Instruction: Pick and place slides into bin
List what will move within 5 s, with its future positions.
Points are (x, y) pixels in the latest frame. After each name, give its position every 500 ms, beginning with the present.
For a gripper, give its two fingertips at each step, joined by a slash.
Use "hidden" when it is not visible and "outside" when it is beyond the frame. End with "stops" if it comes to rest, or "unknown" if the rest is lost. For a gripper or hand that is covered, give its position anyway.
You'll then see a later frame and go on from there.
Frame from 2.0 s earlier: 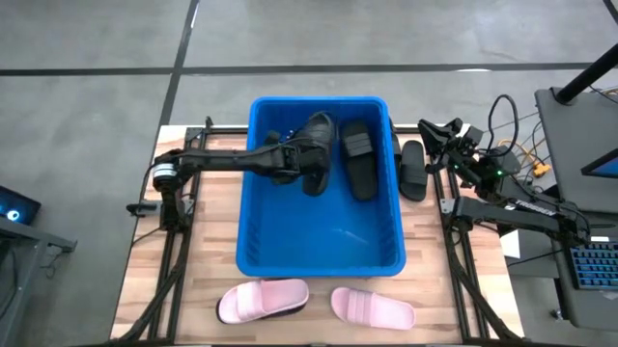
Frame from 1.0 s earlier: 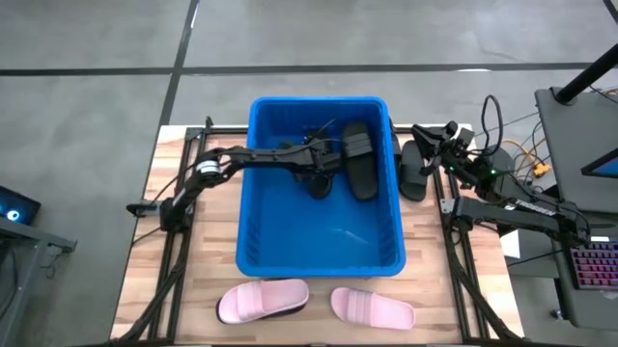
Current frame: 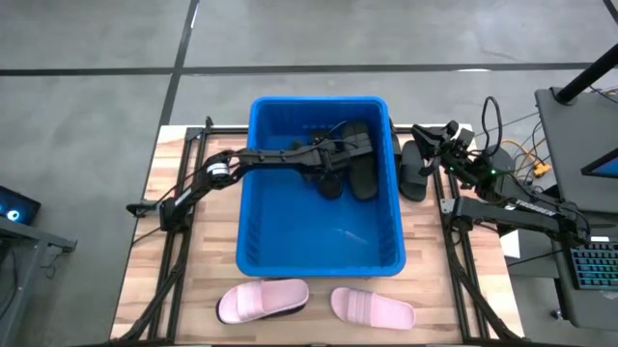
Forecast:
robot's left gripper: (310, 152)/(315, 155) (316, 151)/(330, 164) (321, 157)/(334, 173) (328, 150)/(341, 164) (330, 161)/(340, 176) (331, 191)/(340, 203) (322, 222)/(333, 225) (292, 248)/(305, 253) (279, 247)/(300, 248) (277, 297)/(305, 295) (267, 305)/(295, 299)

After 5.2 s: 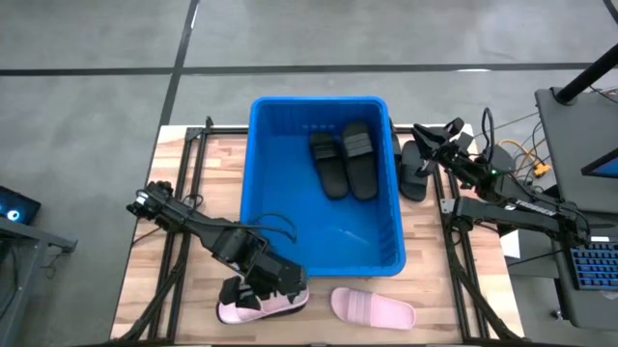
robot's left gripper: (264, 309)/(293, 303) (245, 309)/(273, 304) (240, 308)/(267, 302) (235, 306)/(261, 300) (236, 305)/(259, 300) (243, 301)/(253, 299) (249, 302)/(256, 301) (245, 306)/(261, 304) (257, 307)/(273, 305) stops

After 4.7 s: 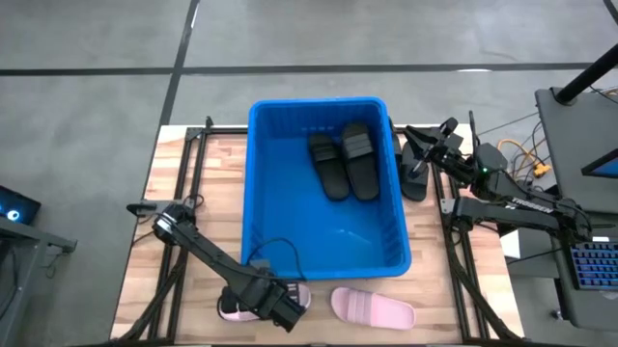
pink slide: (266, 301) (266, 301) (266, 301) (265, 300) (264, 300) (263, 301) (263, 305) (258, 305) (246, 294) (226, 267) (214, 241)
robot's left gripper: (258, 302)/(274, 301) (253, 310)/(270, 310) (251, 310)/(268, 308) (244, 312)/(261, 311) (246, 311)/(253, 311) (250, 309)/(250, 309) (247, 309)/(247, 309) (243, 307)/(243, 307) (235, 290)/(235, 290) (214, 259)/(214, 259) (205, 229)/(205, 229)
robot's right gripper: (405, 129)/(406, 127) (405, 129)/(406, 127) (404, 129)/(406, 127) (405, 129)/(407, 127) (405, 129)/(407, 126) (405, 129)/(407, 126) (405, 129)/(407, 126) (411, 124)/(413, 122) (422, 117)/(424, 115) (433, 109)/(435, 106) (436, 108)/(437, 106)

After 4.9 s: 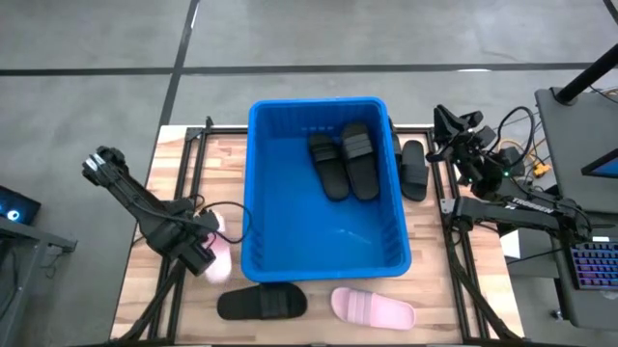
pink slide: (214, 244) (213, 231) (216, 232) (219, 233) (222, 234) (225, 238) stops
robot's left gripper: (205, 234)/(205, 234) (209, 223)/(209, 223) (213, 224)/(213, 224) (216, 223)/(216, 225) (215, 229)/(220, 243) (211, 232)/(218, 247) (222, 266)/(234, 272) (263, 305)/(275, 309) (275, 307)/(288, 311) (246, 308)/(260, 314) (249, 312)/(263, 319)
robot's right gripper: (435, 108)/(437, 106) (435, 108)/(437, 106) (436, 108)/(437, 106) (436, 108)/(437, 106) (436, 108)/(437, 106) (437, 106)/(438, 104) (442, 101)/(445, 100) stops

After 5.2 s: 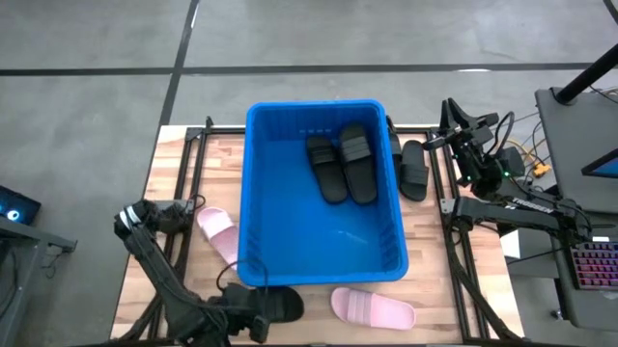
black slide: (260, 306) (260, 306) (261, 306) (264, 308) (264, 313) (282, 319) (308, 288) (307, 207) (298, 150) stops
robot's left gripper: (252, 316)/(266, 321) (256, 317)/(270, 322) (264, 321)/(277, 325) (274, 324)/(279, 326) (278, 331)/(278, 331) (291, 337)/(291, 337) (312, 302)/(312, 302) (316, 216)/(316, 216) (311, 149)/(311, 149) (317, 143)/(317, 143) (313, 143)/(313, 143)

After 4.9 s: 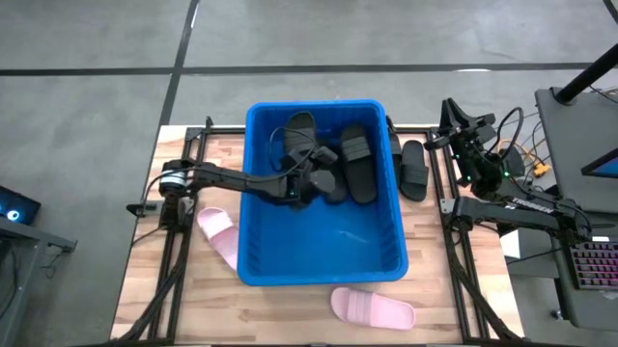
black slide: (298, 151) (293, 159) (289, 168) (294, 171) (297, 172) (302, 172) stops
robot's left gripper: (313, 141)/(313, 141) (308, 148)/(308, 148) (300, 151)/(300, 151) (307, 153)/(307, 153) (308, 156)/(310, 153) (315, 156)/(325, 146) (319, 161)/(332, 149) (318, 159)/(334, 150) (347, 136)/(356, 134) (351, 121)/(354, 122) (335, 109)/(338, 124)
robot's right gripper: (444, 100)/(447, 99) (443, 101)/(446, 99) (443, 101)/(446, 100) (443, 101)/(446, 99) (442, 101)/(445, 100) (442, 101)/(445, 100) (442, 101)/(445, 100) (442, 101)/(445, 100) (434, 107)/(437, 105) (425, 115)/(427, 113) (422, 101)/(425, 99)

